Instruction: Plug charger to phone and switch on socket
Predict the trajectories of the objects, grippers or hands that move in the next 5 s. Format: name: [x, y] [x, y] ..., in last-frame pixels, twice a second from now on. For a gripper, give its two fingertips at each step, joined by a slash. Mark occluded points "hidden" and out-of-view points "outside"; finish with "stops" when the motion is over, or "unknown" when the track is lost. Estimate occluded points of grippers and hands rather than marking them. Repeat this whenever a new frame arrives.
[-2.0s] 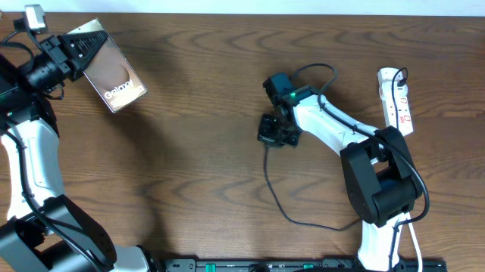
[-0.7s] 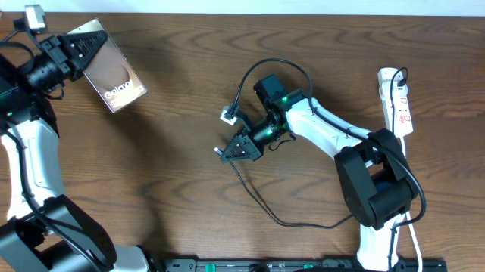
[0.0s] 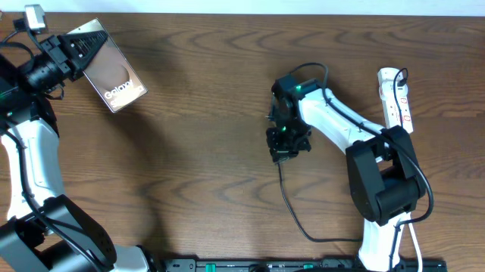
Galaxy phone: [107, 66] [107, 66] [107, 66] [107, 66] [107, 66] [113, 66] [130, 70] [139, 71] [147, 71] stops
black charger cable: [318, 240] [324, 246] [323, 250] [321, 252] [315, 245] [291, 227] [281, 219] [276, 206] [270, 193] [268, 186] [265, 181]
robot's left gripper: [105, 35]/[105, 34] [105, 35]/[105, 34] [105, 35]/[105, 34] [106, 35]/[106, 35] [106, 35]/[106, 35] [116, 35]/[116, 35] [136, 40]/[136, 40] [153, 42]/[153, 42] [160, 43]/[160, 43] stops
robot's right gripper: [277, 162]/[277, 162] [290, 169]/[290, 169] [289, 176]/[289, 176] [289, 182]/[289, 182] [268, 169]/[268, 169] [215, 165]/[215, 165] [201, 160]/[201, 160] [182, 133]/[182, 133] [175, 138]/[175, 138] [172, 134]/[172, 134] [170, 130]/[170, 130]

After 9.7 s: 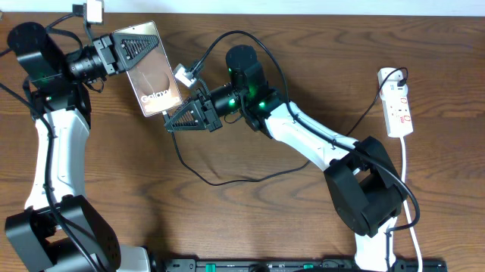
robot's right gripper: [167, 126]/[167, 126] [167, 126]/[167, 126] [167, 125]/[167, 125] [167, 124]/[167, 124] [167, 125]/[167, 125] [167, 124]/[167, 124] [168, 124]/[168, 124] [173, 119]/[173, 119] [170, 120]/[170, 120] [164, 117]/[164, 117] [164, 116]/[164, 116]

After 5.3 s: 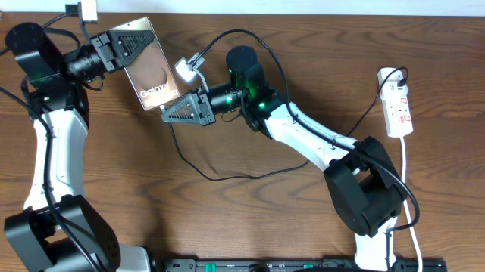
Galaxy phone: [144, 64] [145, 64] [145, 63] [129, 66] stops
black charger cable: [262, 176] [263, 176] [266, 175] [279, 192] [320, 225] [321, 225] [322, 225] [322, 225] [322, 225] [322, 225] [319, 222]
robot's left gripper: [153, 36]/[154, 36] [154, 36]/[154, 36] [151, 35]/[151, 35] [131, 38]/[131, 38] stops
robot's right gripper: [164, 116]/[164, 116] [166, 114]/[166, 114] [171, 108]/[171, 108] [196, 108]/[196, 108] [282, 126]/[282, 126] [282, 123]/[303, 130] [276, 130]/[297, 137] [274, 131]/[294, 139] [279, 130]/[286, 133] [282, 132]/[282, 132] [278, 129]/[278, 129]

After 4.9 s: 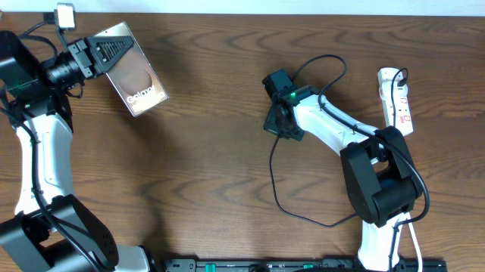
black charger cable: [322, 225] [305, 212] [289, 206] [276, 192] [269, 184] [268, 183] [268, 182] stops
robot's right gripper: [280, 131]/[280, 131] [230, 117]/[230, 117] [194, 132]/[194, 132] [177, 121]/[177, 121] [169, 118]/[169, 118] [168, 121]/[168, 121] [168, 121]/[168, 121] [167, 118]/[167, 118] stops

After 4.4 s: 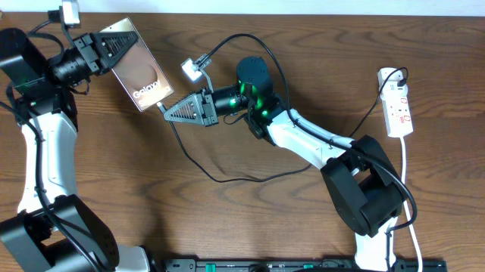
robot's left gripper: [136, 36]/[137, 36] [136, 35]/[136, 35] [135, 35]/[135, 35] [135, 35]/[135, 34] [135, 34]/[135, 34] [132, 32]/[132, 32] [132, 31]/[133, 31] [133, 31]/[133, 31] [133, 30]/[133, 30] [129, 30]/[129, 30] [129, 30]/[129, 29]
robot's right gripper: [166, 116]/[166, 116] [166, 115]/[166, 115] [166, 114]/[166, 114] [166, 114]/[166, 114] [166, 113]/[166, 113] [165, 109]/[165, 109] [165, 108]/[165, 108] [165, 108]/[165, 108] [167, 106]/[167, 106] [174, 99]/[174, 99] [173, 101]/[173, 101]

